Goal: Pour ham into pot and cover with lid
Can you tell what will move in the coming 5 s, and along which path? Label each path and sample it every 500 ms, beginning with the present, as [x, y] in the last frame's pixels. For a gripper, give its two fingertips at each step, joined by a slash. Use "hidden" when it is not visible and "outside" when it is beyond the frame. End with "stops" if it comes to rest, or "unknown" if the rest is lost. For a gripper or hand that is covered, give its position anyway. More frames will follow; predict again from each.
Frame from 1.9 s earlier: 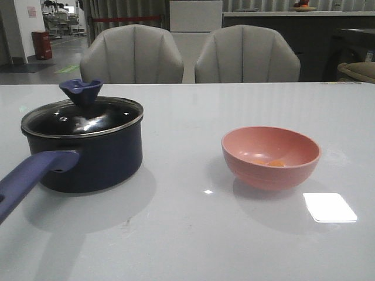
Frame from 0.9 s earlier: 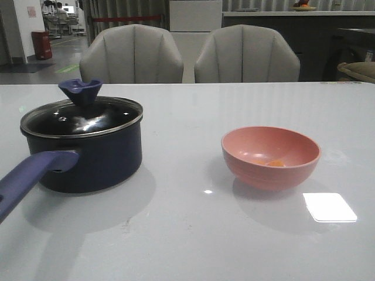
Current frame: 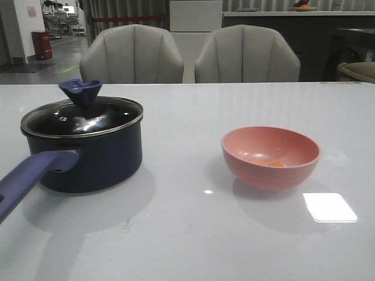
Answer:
glass lid with blue knob: [82, 114] [82, 114] [82, 114] [82, 114] [53, 93] [15, 67] hidden hidden [0, 170] stops

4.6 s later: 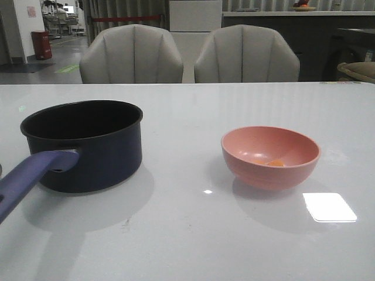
pink bowl: [271, 157] [271, 157] [271, 157] [271, 157] [271, 157] [270, 154] [266, 141] [224, 103] [123, 48] [80, 41] [73, 44]
orange ham slices: [270, 165] [270, 165] [270, 165] [270, 165] [270, 165] [269, 162] [265, 150] [221, 114] [119, 71] [88, 73] hidden
right gripper: outside outside outside outside outside [336, 102]/[365, 103] [308, 118]/[328, 118] [252, 97]/[267, 96] [156, 42]/[171, 43] [94, 55]/[109, 58] [84, 74]/[99, 76]

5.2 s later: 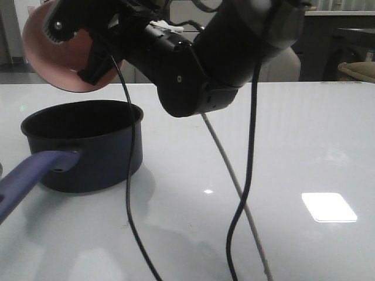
pink bowl: [73, 46] [69, 41] [151, 52] [271, 114] [286, 164] [285, 170] stops
right gripper: [86, 81]/[100, 82] [73, 34]/[88, 39] [182, 46]/[198, 46] [298, 108]/[313, 108] [312, 157]/[327, 156] [309, 118]/[340, 119] [334, 21]/[370, 23] outside outside outside outside

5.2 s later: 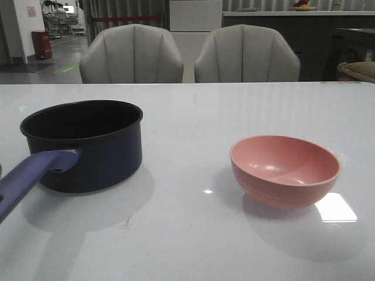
glass lid with blue knob: [0, 170] [0, 170] [0, 170] [0, 161] [0, 121] [29, 76] [78, 100] [76, 113] stops
left gripper: outside outside outside outside outside [10, 59]/[47, 63] [56, 83]/[99, 88] [57, 91]/[101, 95] [57, 75]/[103, 80] [57, 66]/[105, 71] outside

